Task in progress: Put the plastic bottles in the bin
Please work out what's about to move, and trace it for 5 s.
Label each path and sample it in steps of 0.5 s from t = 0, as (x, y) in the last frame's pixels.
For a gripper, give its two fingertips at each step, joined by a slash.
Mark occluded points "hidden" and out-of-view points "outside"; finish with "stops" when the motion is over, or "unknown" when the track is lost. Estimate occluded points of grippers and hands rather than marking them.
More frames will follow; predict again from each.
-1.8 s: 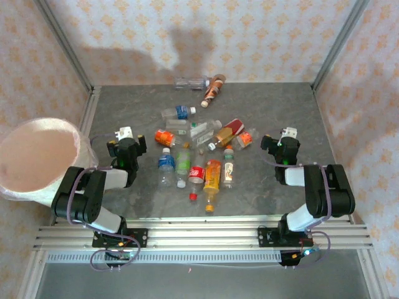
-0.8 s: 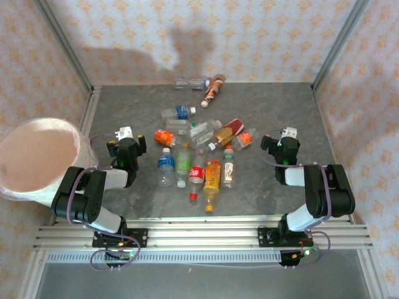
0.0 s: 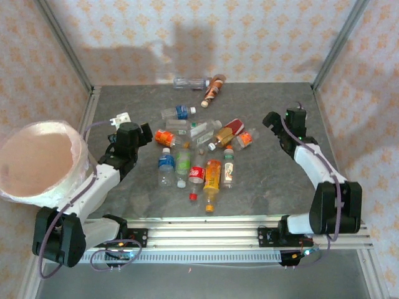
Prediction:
clear bottle with orange label and orange cap: (244, 140) (244, 140) (245, 142) (253, 126) (236, 118) (218, 117) (201, 118) (161, 112) (64, 110) (51, 141) (74, 151)
robot's left gripper: (119, 133)/(142, 126) (155, 148)/(173, 139) (167, 149)/(186, 142) (183, 137)/(202, 134) (215, 124)/(232, 130) (224, 121)/(235, 126) (221, 118)/(230, 122) (160, 103)/(174, 103) (39, 117)/(56, 109) (48, 154)/(60, 144) (60, 142)/(69, 131)
robot's right gripper: (270, 119)/(286, 132) (251, 128)/(260, 144) (252, 131)/(257, 141) (265, 113)/(271, 121) (238, 103)/(244, 108) (230, 103)/(235, 107) (227, 96)/(235, 103) (249, 86)/(262, 99) (252, 91)/(266, 105) (251, 98)/(267, 112) (256, 103)/(273, 116)

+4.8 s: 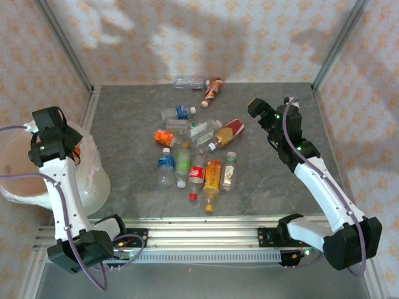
clear tea bottle with cream label and green neck: (228, 172) (228, 172) (228, 172) (228, 172) (229, 170) (230, 168) (229, 166) (224, 153) (220, 141) (214, 133) (205, 131)
robot's left gripper: (59, 146)/(68, 136) (60, 138)/(69, 128) (56, 146)/(71, 127) (57, 131)/(76, 110) (107, 117)/(124, 106) (153, 123)/(170, 117) (164, 121)/(184, 117) (169, 124)/(189, 119) (194, 130)/(213, 127) (211, 138)/(227, 136) (213, 135)/(224, 134)
robot's right gripper: (255, 103)/(271, 117) (257, 103)/(273, 117) (259, 116)/(276, 130) (241, 154)/(258, 167) (222, 177)/(242, 184) (228, 177)/(248, 181) (230, 180)/(246, 178) (235, 174)/(247, 173) (221, 156)/(232, 155) (211, 149)/(221, 147) (209, 150)/(222, 147)

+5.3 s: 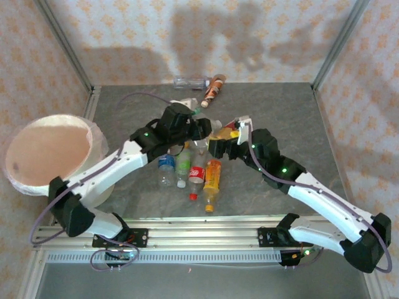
clear tea bottle with cream label and green neck: (200, 130) (118, 114) (44, 127) (43, 138) hidden hidden hidden hidden hidden hidden hidden
robot's left gripper: (196, 126)/(208, 124) (122, 107)/(137, 103) (23, 128)/(43, 116) (44, 152)/(60, 143) (31, 173)/(44, 161) (29, 172)/(47, 154) (48, 136)/(69, 114) (123, 132)/(140, 121) (157, 139)/(180, 133) (150, 161)/(170, 158) (157, 164)/(172, 162)
robot's right gripper: (211, 140)/(231, 134) (229, 124)/(254, 125) (233, 126)/(258, 129) (237, 130)/(262, 132) (242, 133)/(268, 136) (243, 136)/(268, 140) (232, 146)/(254, 152) (216, 165)/(234, 171) (212, 160)/(230, 166) (216, 149)/(237, 157) (222, 150)/(243, 158)

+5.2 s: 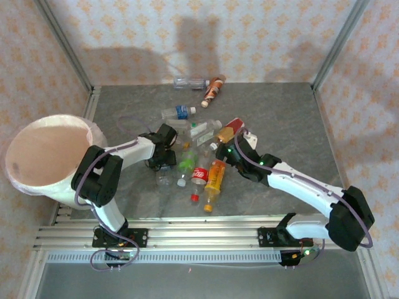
water bottle with blue label: (165, 168) (132, 144) (99, 120) hidden hidden hidden (69, 166) (67, 168) hidden hidden (67, 169)
bottle with red and gold label: (228, 133) (228, 133) (228, 133) (228, 133) (228, 133) (228, 133) (228, 133) (228, 133) (228, 134) (231, 137) (234, 141)
robot's left gripper: (158, 164)/(171, 162) (151, 135)/(165, 132) (82, 91)/(102, 84) (29, 119)/(48, 107) (28, 147)/(42, 134) (37, 148)/(50, 131) (39, 146)/(54, 124) (59, 120)/(75, 99) (123, 109)/(140, 99) (148, 120)/(167, 113) (150, 125)/(169, 118)
robot's right gripper: (223, 150)/(243, 158) (223, 148)/(243, 156) (227, 142)/(247, 151) (227, 140)/(248, 148) (228, 139)/(249, 145) (226, 140)/(247, 145) (227, 141)/(248, 147) (233, 138)/(252, 148) (232, 122)/(248, 134) (229, 120)/(244, 134) (231, 125)/(242, 135)

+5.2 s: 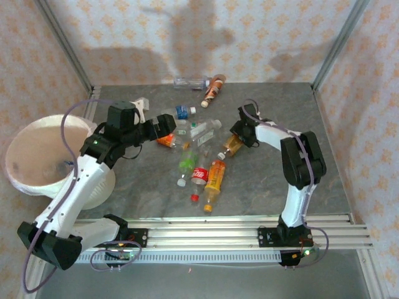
bottle with red and gold label: (235, 142) (232, 140) (229, 137) (224, 133) (216, 129) (202, 121) (134, 99) (51, 107) (35, 132) hidden (77, 160)
robot's left gripper: (154, 128)/(174, 122) (182, 138)/(202, 136) (208, 136)/(225, 138) (223, 139)/(238, 145) (222, 136)/(232, 141) (198, 127)/(209, 131) (136, 102)/(154, 102) (42, 110)/(62, 100) (24, 153)/(40, 140) (40, 156)/(57, 142) (42, 152)/(66, 131)
robot's right gripper: (236, 131)/(246, 139) (241, 126)/(251, 133) (233, 118)/(241, 126) (225, 118)/(233, 125) (224, 114)/(234, 126) (238, 101)/(246, 115) (237, 108)/(248, 122) (233, 102)/(245, 116) (230, 101)/(244, 114) (230, 105)/(244, 117) (232, 105)/(246, 118)

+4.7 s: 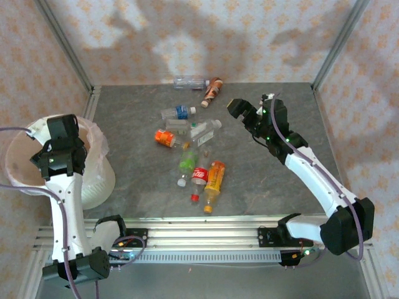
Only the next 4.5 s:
clear bottle with orange label and yellow cap: (171, 140) (171, 140) (171, 140) (171, 140) (171, 140) (171, 140) (167, 136) (161, 131) (141, 109) (85, 109)
robot's left gripper: (40, 158)/(62, 140) (56, 139)/(80, 119) (130, 112)/(152, 106) (156, 127)/(178, 116) (155, 143)/(172, 129) (155, 145)/(169, 132) (152, 148)/(163, 138) (154, 140)/(162, 133) (137, 105)/(148, 98) (74, 102)/(91, 93)
robot's right gripper: (231, 105)/(245, 118) (232, 105)/(247, 118) (232, 108)/(246, 122) (240, 109)/(256, 120) (244, 116)/(261, 125) (244, 117)/(261, 126) (244, 118)/(261, 127) (244, 119)/(262, 129) (243, 116)/(261, 126) (242, 113)/(259, 124)

